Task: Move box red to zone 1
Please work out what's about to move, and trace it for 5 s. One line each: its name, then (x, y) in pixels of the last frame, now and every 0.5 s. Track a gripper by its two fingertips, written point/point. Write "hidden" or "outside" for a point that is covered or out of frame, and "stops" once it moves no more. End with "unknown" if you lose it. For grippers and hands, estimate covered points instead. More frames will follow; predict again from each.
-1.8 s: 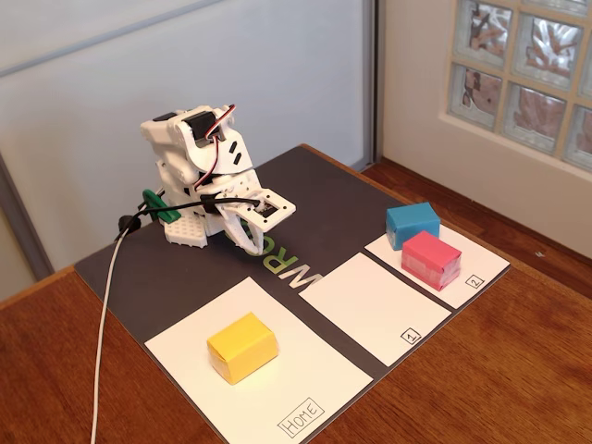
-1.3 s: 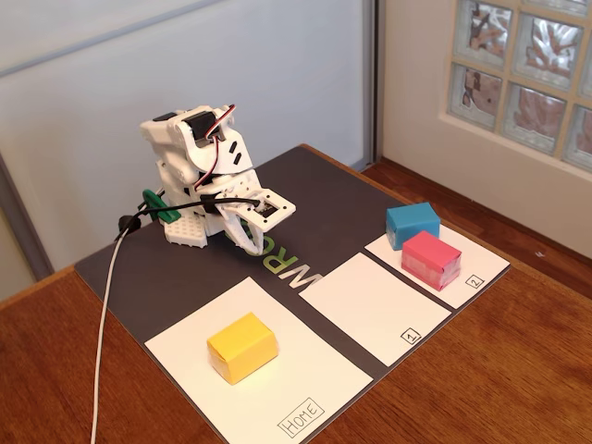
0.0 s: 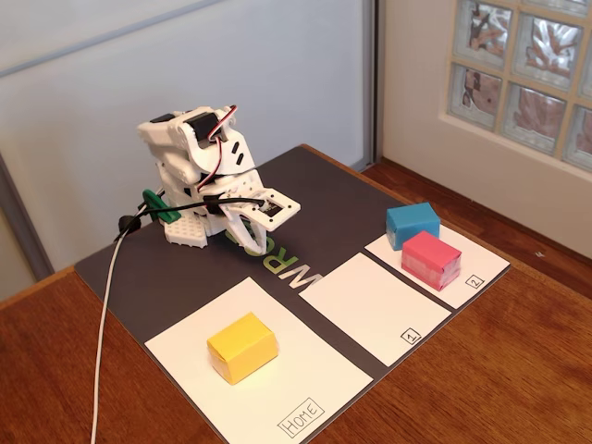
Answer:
white robot gripper: (260, 254)/(265, 252) (312, 223)/(317, 220) (364, 192)/(370, 189) (421, 208)/(427, 205) (421, 233)/(441, 212) (408, 251)/(443, 219) (405, 262)/(448, 226) (412, 267)/(452, 231) (408, 275)/(448, 239) (414, 278)/(446, 246) (421, 273)/(447, 246)

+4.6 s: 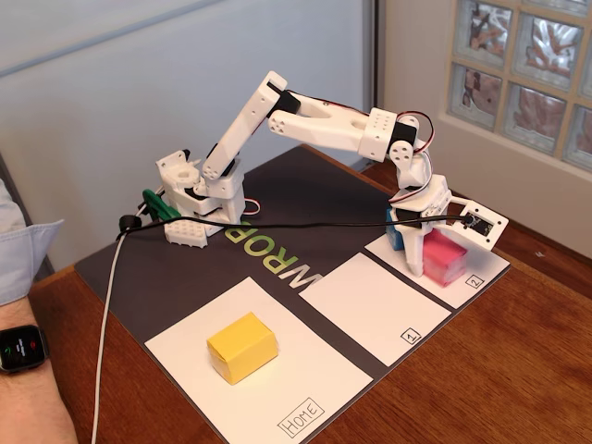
red box: (438, 257) (441, 256) (429, 211) (393, 186) (365, 220) (363, 256) (366, 272) (368, 287) stops
white robot gripper: (418, 276)/(447, 246) (422, 273)/(447, 246) (410, 234)/(432, 202) (373, 210)/(393, 178) (343, 242)/(369, 213) (339, 274)/(370, 248) (343, 288)/(374, 262) (347, 301)/(378, 277) (338, 293)/(379, 265) (327, 258)/(362, 235) (316, 190)/(323, 186)

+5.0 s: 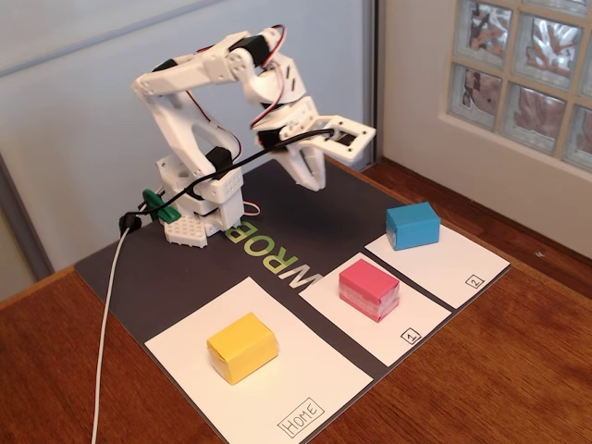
white robot gripper: (316, 190)/(323, 186) (293, 211)/(298, 207) (269, 232)/(274, 229) (256, 247)/(261, 244) (261, 253)/(266, 250) stops

